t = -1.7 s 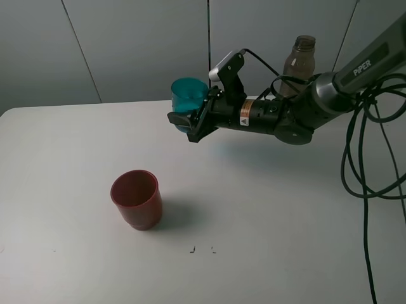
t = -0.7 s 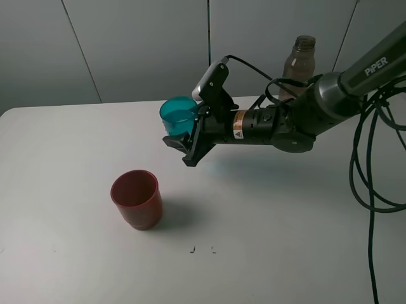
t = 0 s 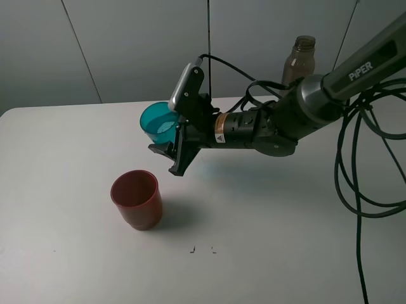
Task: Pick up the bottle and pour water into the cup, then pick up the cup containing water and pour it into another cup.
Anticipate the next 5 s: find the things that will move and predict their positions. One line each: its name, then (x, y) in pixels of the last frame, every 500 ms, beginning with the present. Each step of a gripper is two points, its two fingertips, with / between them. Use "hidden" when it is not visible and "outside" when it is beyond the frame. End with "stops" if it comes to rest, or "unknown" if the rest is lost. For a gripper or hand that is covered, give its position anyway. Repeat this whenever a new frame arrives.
teal translucent cup: (162, 127) (162, 127) (160, 129) (156, 132) (152, 136) (151, 138) (149, 139) (148, 138) (147, 137) (145, 136) (143, 136)
black robot gripper: (149, 147)/(158, 117) (150, 146)/(158, 116) (149, 149)/(156, 117) (147, 152)/(154, 118) (145, 156)/(151, 120) (146, 156)/(147, 119) (148, 156)/(144, 118) (149, 154)/(142, 115) (150, 153)/(140, 113) (150, 151)/(135, 112) (149, 150)/(130, 111)

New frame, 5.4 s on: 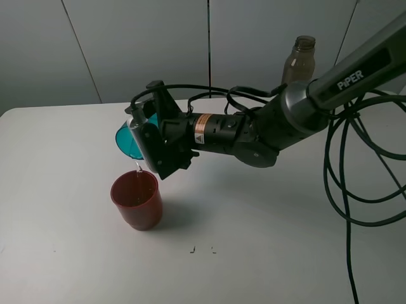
teal translucent cup: (140, 135) (135, 133) (128, 129) (126, 130) (128, 121) (136, 100) (151, 102) (169, 108) (183, 115) (188, 119) (188, 120)
black robot gripper: (147, 149)/(125, 110) (143, 146)/(118, 109) (139, 141)/(109, 104) (137, 141)/(105, 106) (134, 135)/(112, 101) (127, 120)/(132, 87) (138, 118)/(151, 93) (153, 120)/(170, 103) (167, 122)/(186, 112) (171, 126)/(192, 116) (170, 128)/(195, 116)

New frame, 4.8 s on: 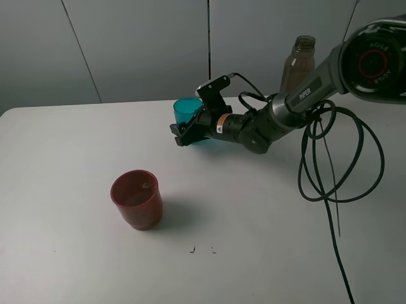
black robot gripper: (170, 127)/(193, 115) (171, 131)/(198, 118) (187, 140)/(210, 126) (212, 147)/(221, 139) (256, 135)/(264, 129) (326, 149)/(334, 157) outside outside outside outside outside

